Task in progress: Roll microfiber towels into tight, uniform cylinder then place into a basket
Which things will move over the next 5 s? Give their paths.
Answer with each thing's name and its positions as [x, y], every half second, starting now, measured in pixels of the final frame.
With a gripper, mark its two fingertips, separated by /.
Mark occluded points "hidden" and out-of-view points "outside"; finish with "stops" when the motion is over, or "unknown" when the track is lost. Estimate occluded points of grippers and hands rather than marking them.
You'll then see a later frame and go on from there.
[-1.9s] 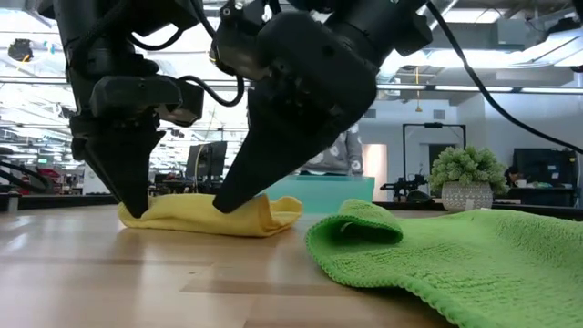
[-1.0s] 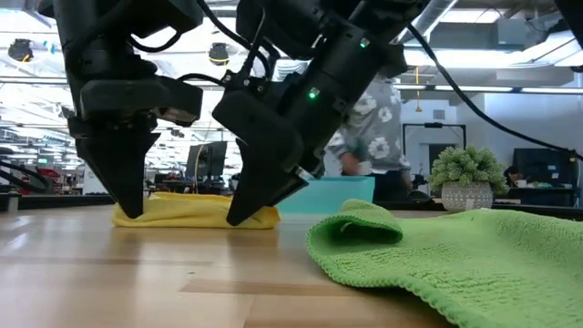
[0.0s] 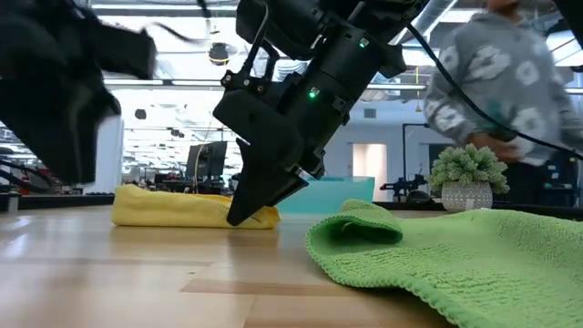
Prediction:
robot's left gripper: [86, 180]/[71, 181] [127, 169]/[103, 179] [152, 183]/[133, 191] [155, 195]/[137, 202] [146, 213]/[132, 223] [134, 228]/[121, 237] stops
robot's right gripper: [235, 230]/[244, 229] [235, 231]/[245, 229] [235, 231]/[245, 229] [235, 231]/[245, 229] [235, 231]/[245, 230] [240, 219]/[247, 218] [264, 189]/[268, 188] [265, 140]/[263, 135] [261, 157]/[258, 151] [264, 180]/[258, 166] [250, 178]/[248, 168]

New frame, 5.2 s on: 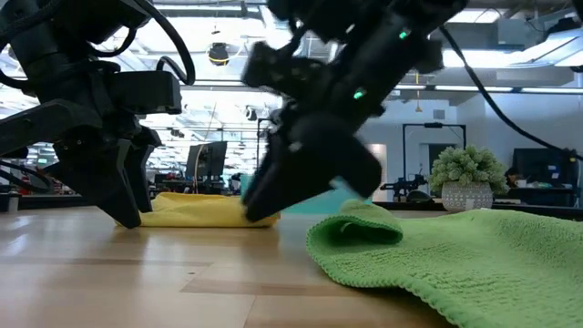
yellow microfiber towel: [199, 210] [199, 210] [199, 210] [199, 210] [193, 210] [187, 211] [180, 212] [180, 213] [187, 214] stops
robot's left gripper: [131, 231]/[118, 239] [131, 231]/[117, 239] [131, 231]/[117, 239] [131, 231]/[116, 240] [118, 208]/[99, 218] [92, 181]/[67, 190] [112, 186]/[81, 201] [131, 203]/[114, 219] [133, 227]/[120, 238] [125, 233]/[111, 244] [122, 234]/[108, 246]
robot's right gripper: [245, 217]/[244, 203] [252, 228]/[249, 213] [251, 208]/[250, 197] [256, 225]/[260, 219] [255, 227]/[256, 226] [243, 223]/[244, 224] [237, 221]/[239, 222] [237, 221]/[238, 222] [236, 219]/[239, 222] [221, 207]/[231, 217] [260, 136]/[262, 145]

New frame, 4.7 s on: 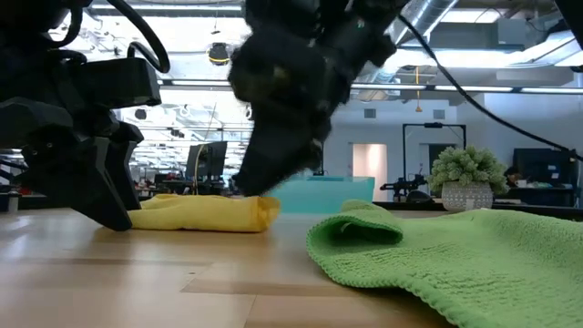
robot's right gripper: [235, 182]/[245, 195] [265, 149]/[259, 146] [225, 209]/[219, 195] [233, 215]/[235, 207] [241, 231]/[245, 225] [245, 202]/[249, 198] [246, 208]/[246, 198] [244, 217]/[246, 207] [238, 185]/[240, 178] [241, 217]/[242, 206] [242, 242]/[245, 232]

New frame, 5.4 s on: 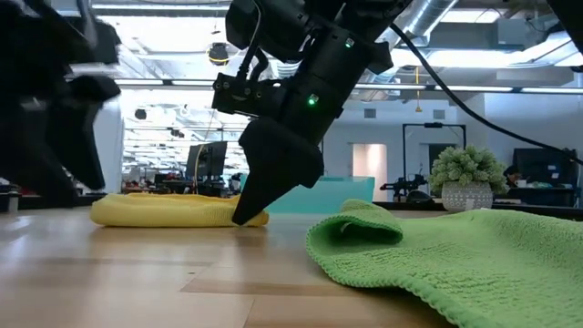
yellow microfiber towel: [179, 210] [179, 210] [179, 210] [165, 209] [130, 202] [133, 211] [134, 213] [135, 210] [135, 211] stops
robot's left gripper: [96, 187]/[72, 203] [111, 171]/[88, 193] [132, 200]/[117, 224] [119, 228]/[115, 234] [58, 191]/[57, 191] [59, 220]/[59, 220] [55, 241]/[55, 241] [57, 240]/[57, 240] [58, 240]/[58, 240] [55, 241]/[55, 241] [56, 241]/[53, 242]
robot's right gripper: [244, 240]/[244, 239] [242, 239]/[242, 238] [241, 240]/[242, 239] [239, 241]/[240, 239] [178, 203]/[182, 206] [163, 190]/[169, 195] [159, 183]/[169, 195] [187, 122]/[196, 149] [129, 111]/[138, 118] [145, 193]/[157, 194] [181, 213]/[194, 211]

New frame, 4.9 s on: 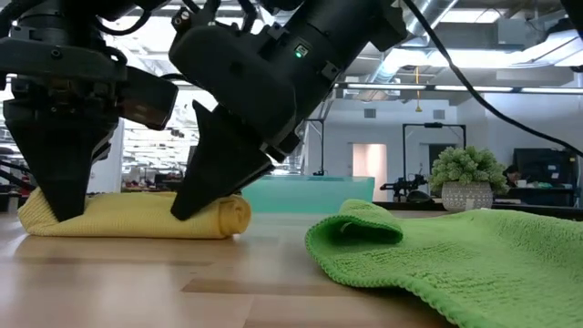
robot's left gripper: [57, 241]/[55, 241] [55, 241]/[44, 244] [56, 170]/[43, 169] [85, 166]/[56, 169] [76, 222]/[55, 230] [66, 235]/[45, 242] [64, 237]/[46, 242] [63, 237]/[49, 241] [65, 237]/[59, 237] stops
robot's right gripper: [177, 211]/[190, 209] [186, 232]/[198, 228] [187, 238]/[199, 234] [187, 238]/[198, 234] [187, 239]/[198, 234] [180, 234]/[195, 231] [204, 203]/[218, 200] [307, 177]/[299, 160] [349, 189]/[339, 166] [255, 191]/[255, 172] [215, 180]/[217, 165]

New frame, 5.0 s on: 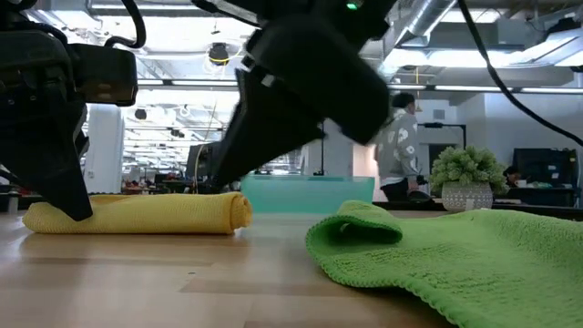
yellow microfiber towel: [138, 214] [136, 214] [135, 213] [131, 214] [130, 210] [134, 210] [137, 210] [141, 212] [136, 213] [106, 210] [110, 206]
robot's left gripper: [65, 237]/[60, 237] [66, 236]/[59, 237] [66, 236]/[58, 238] [72, 215]/[56, 218] [41, 178]/outside [85, 209]/[58, 230] [84, 185]/[57, 206] [95, 203]/[75, 223] [78, 230]/[75, 234] [24, 197]/[22, 197] [57, 201]/[57, 200]
robot's right gripper: [215, 180]/[217, 165] [213, 207]/[214, 186] [223, 222]/[227, 204] [224, 232]/[229, 220] [227, 233]/[229, 230] [228, 236]/[230, 232] [228, 239]/[229, 236] [229, 240]/[230, 236] [211, 233]/[212, 231] [162, 196]/[166, 200] [131, 163]/[139, 172]

